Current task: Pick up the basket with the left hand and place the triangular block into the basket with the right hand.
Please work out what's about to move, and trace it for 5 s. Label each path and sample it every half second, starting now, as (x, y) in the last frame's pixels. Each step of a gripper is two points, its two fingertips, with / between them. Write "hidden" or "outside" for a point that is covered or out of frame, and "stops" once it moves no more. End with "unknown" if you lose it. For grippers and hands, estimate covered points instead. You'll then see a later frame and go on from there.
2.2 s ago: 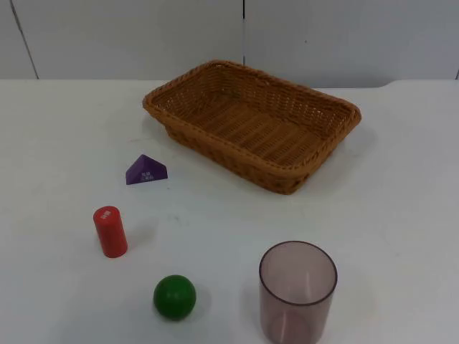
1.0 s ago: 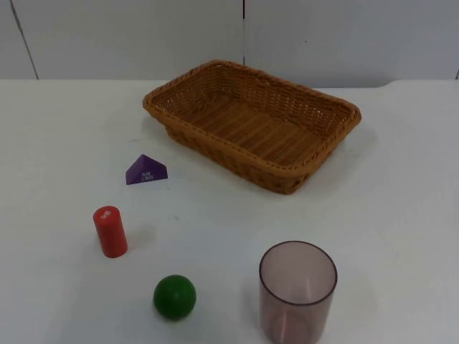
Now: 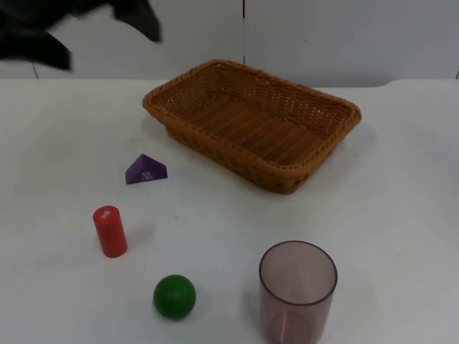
brown wicker basket: (253, 125) (253, 125) (253, 125) (253, 125) (253, 125) (269, 125) (264, 107) (202, 74) (47, 72) (7, 43) (7, 45)
robot's left gripper: (80, 59)/(152, 32) (193, 126)/(247, 89) (200, 149)/(244, 113) (202, 170)/(239, 132) (212, 172)/(237, 147) (233, 167)/(238, 162) (232, 125)/(240, 122) (155, 82)/(163, 78) outside outside outside
robot's right gripper: outside outside outside outside outside outside outside outside outside (419, 37)/outside (249, 73)/(283, 50)

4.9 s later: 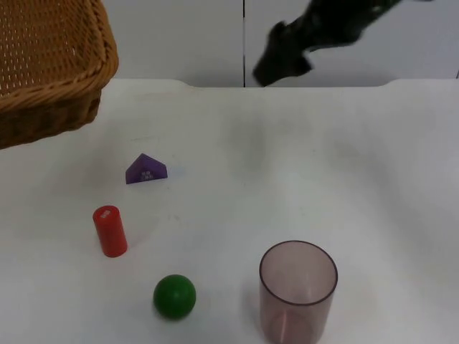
brown wicker basket: (7, 45) (6, 45) (5, 46) (4, 46) (4, 46) (3, 47) (2, 50) (3, 53) (37, 64) (110, 85) (245, 113)
purple triangular block: (146, 171) (146, 171) (146, 171) (146, 171) (146, 171) (143, 167) (145, 155) (154, 105) hidden hidden hidden
robot's left gripper: outside outside outside outside outside outside outside outside outside (25, 78)/(34, 72) (176, 134)/(185, 129)
robot's right gripper: (273, 64)/(311, 42) (175, 106)/(202, 78) (129, 131)/(155, 97) (130, 146)/(156, 113) (137, 167)/(162, 135) (143, 166)/(161, 143) (151, 146)/(163, 137) (159, 99)/(174, 94) (205, 13)/(223, 8) outside outside

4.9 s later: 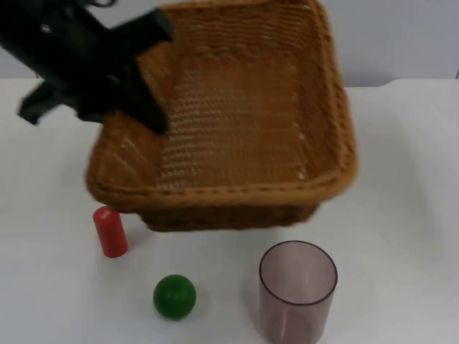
brown wicker basket: (229, 116) (306, 102) (299, 111) (299, 113) (298, 116) (298, 118) (298, 119) (297, 118) (285, 109) (259, 122) (264, 157)
purple triangular block: hidden hidden hidden (311, 67) (307, 107) (307, 114) (307, 112) (307, 112) (294, 105) (269, 119) (276, 155)
robot's left gripper: (156, 126)/(165, 121) (234, 118)/(243, 113) (229, 123)/(238, 118) (229, 125)/(238, 120) (228, 124)/(237, 120) (228, 127)/(237, 122) (228, 128)/(237, 123) (228, 128)/(237, 124) (226, 114)/(234, 109) (203, 131)/(210, 128) (216, 169)/(223, 165)
robot's right gripper: outside outside outside (308, 57)/(328, 49) (302, 91)/(320, 81) (285, 79)/(340, 49) outside outside outside outside outside

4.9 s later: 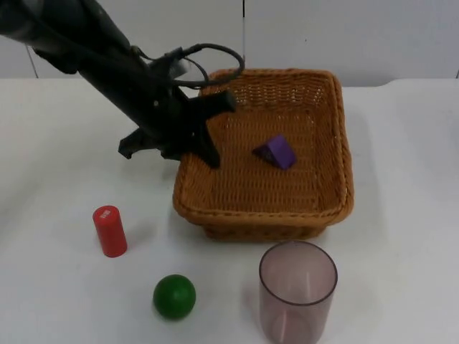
brown wicker basket: (264, 155) (264, 166) (259, 168) stops
purple triangular block: (276, 153) (274, 163) (265, 166) stops
robot's left gripper: (216, 166)/(223, 163) (216, 178)/(223, 175) (198, 176)/(219, 169) (174, 155)/(230, 136) outside outside outside outside outside outside outside

